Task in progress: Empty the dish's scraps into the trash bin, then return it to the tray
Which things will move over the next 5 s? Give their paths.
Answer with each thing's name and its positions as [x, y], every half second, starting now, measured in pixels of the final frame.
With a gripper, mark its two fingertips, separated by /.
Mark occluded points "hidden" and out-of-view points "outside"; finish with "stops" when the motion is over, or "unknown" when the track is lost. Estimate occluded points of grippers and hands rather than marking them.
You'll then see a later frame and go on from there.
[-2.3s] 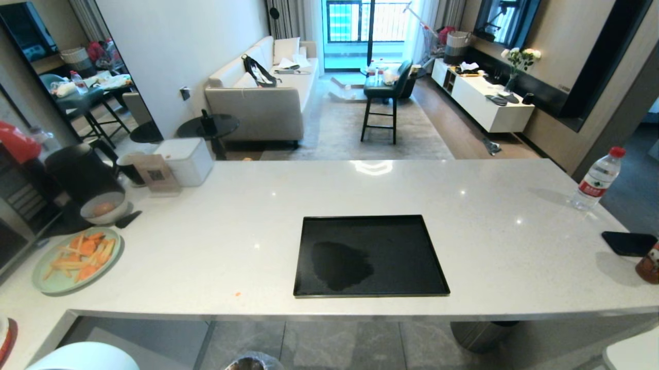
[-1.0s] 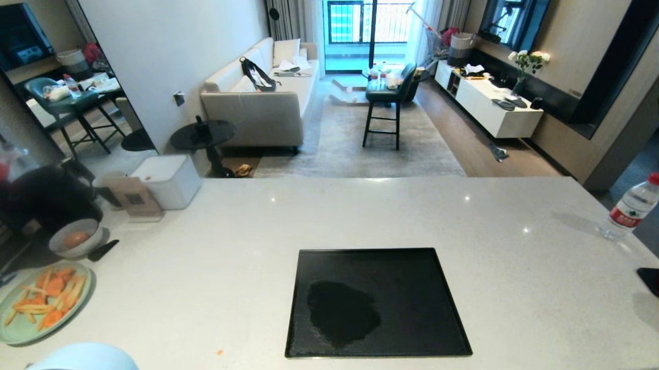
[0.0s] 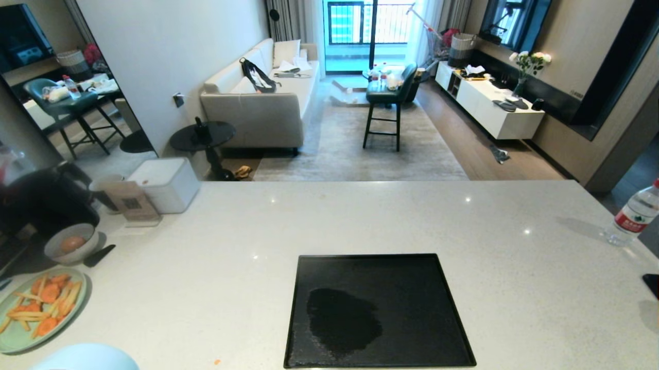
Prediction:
light blue bowl: [75, 369] [93, 369] [123, 345] [221, 261] [302, 300] [324, 308] [345, 316] [353, 317] [350, 315] stops
robot's left gripper: outside outside [93, 328]/[95, 329] [207, 232]/[208, 233] [288, 273]/[289, 274] [325, 292]/[326, 293] [344, 295]/[345, 296] [333, 297]/[334, 298] [328, 285]/[338, 300] [324, 259]/[345, 287] [307, 228]/[325, 244]

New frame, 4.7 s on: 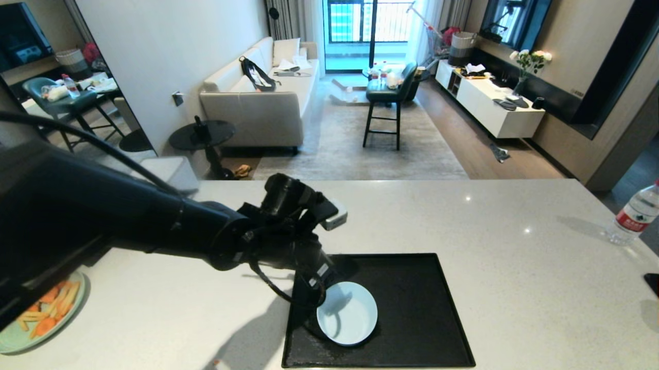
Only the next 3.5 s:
robot's left gripper: [321, 248]/[346, 277] [294, 216]/[302, 221] [154, 232]/[155, 232] [60, 353]/[61, 353] outside outside outside outside

